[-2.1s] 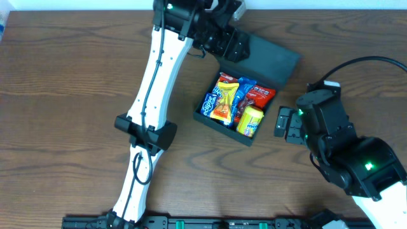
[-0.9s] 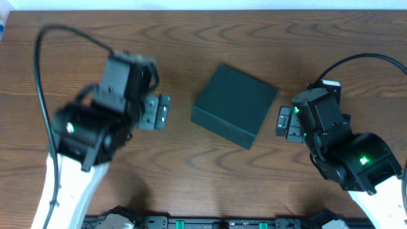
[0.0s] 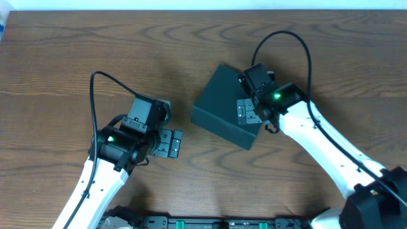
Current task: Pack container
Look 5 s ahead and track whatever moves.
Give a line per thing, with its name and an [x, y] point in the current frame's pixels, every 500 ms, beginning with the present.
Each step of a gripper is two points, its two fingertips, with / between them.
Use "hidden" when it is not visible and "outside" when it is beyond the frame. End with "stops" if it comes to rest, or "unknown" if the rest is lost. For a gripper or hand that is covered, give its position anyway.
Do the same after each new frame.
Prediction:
dark green box with hinged lid: [235, 106] [230, 113] [230, 113] [230, 113] [230, 113] [231, 112] [232, 110] [234, 106] [237, 104] stops
left gripper: [179, 134]/[146, 127] [182, 136]/[149, 130] [185, 138]/[153, 131] [202, 140]/[172, 130] [204, 133]/[175, 123] [213, 131]/[186, 121] [218, 132]/[191, 122] [221, 127]/[195, 117] [223, 125]/[196, 114] [210, 118]/[181, 108] [191, 88]/[162, 85]
right gripper: [239, 104]/[270, 101] [238, 109]/[267, 108] [238, 110]/[267, 109] [238, 110]/[267, 109] [238, 110]/[267, 109] [238, 110]/[267, 109] [238, 110]/[267, 109] [237, 110]/[267, 109] [237, 108]/[266, 107] [265, 117]/[299, 121] [280, 101]/[309, 111]

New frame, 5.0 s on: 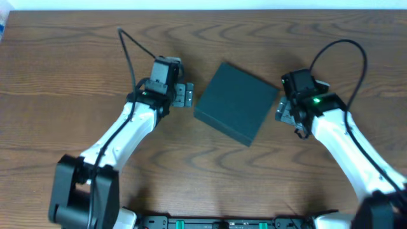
left gripper: [191, 88]/[162, 85] [195, 91]/[166, 87] [201, 96]/[172, 91] [207, 101]/[178, 97] [207, 97]/[178, 94] [205, 93]/[176, 90] [203, 96]/[174, 92] [203, 90]/[174, 86] [187, 93]/[151, 89] [167, 136]/[122, 131] [161, 159]/[115, 152]
right gripper: [280, 101]/[309, 111] [274, 93]/[300, 104] [272, 85]/[298, 98] [272, 82]/[298, 96] [272, 84]/[297, 97] [270, 86]/[296, 98] [267, 85]/[294, 97] [270, 84]/[297, 94] [291, 105]/[328, 114] [314, 149]/[359, 156] [312, 151]/[358, 158]

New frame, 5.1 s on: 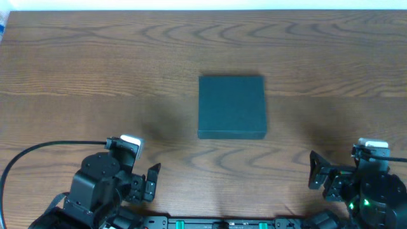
left gripper: [160, 163]/[113, 156] [158, 167]/[112, 159] [158, 167]/[112, 159] [158, 167]/[112, 159] [158, 167]/[112, 159] [157, 168]/[115, 162] [156, 170]/[118, 166] stops
right gripper: [312, 151]/[357, 158] [325, 149]/[368, 165] [310, 162]/[348, 170] [300, 169]/[337, 171] stops

